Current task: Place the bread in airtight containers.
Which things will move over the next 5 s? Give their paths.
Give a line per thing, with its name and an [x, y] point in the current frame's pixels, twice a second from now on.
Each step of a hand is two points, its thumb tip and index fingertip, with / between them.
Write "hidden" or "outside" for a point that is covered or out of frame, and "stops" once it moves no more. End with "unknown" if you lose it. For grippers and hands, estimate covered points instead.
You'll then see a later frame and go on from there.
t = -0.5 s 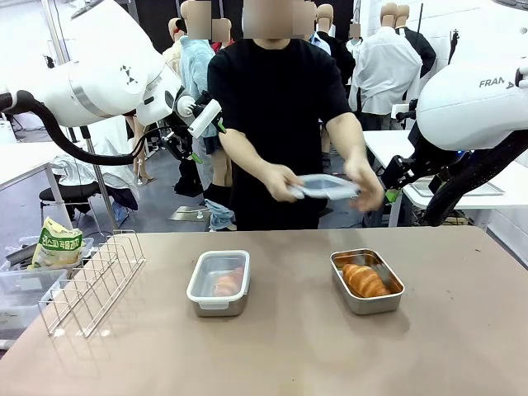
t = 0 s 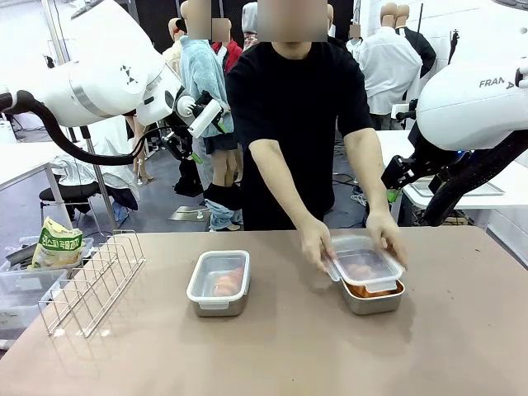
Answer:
clear plastic lid with white rim: [363, 260] [365, 264] [367, 269] stops
human hand on the left: [335, 257]/[328, 273] [337, 261]/[331, 277] [339, 265]/[335, 281] [343, 264]/[340, 279] [355, 244]/[350, 252] [316, 237]/[310, 244] [264, 234]/[258, 240] [212, 231]/[205, 237] [203, 223]/[198, 230] [205, 214]/[203, 224] [206, 206]/[207, 217]
human hand on the right: [380, 249]/[403, 265] [382, 254]/[399, 265] [383, 259]/[396, 265] [381, 267]/[392, 272] [365, 284]/[387, 303] [350, 271]/[369, 288] [334, 250]/[347, 261] [318, 230]/[325, 235] [313, 221]/[318, 226] [311, 215]/[314, 221] [309, 208]/[310, 217]

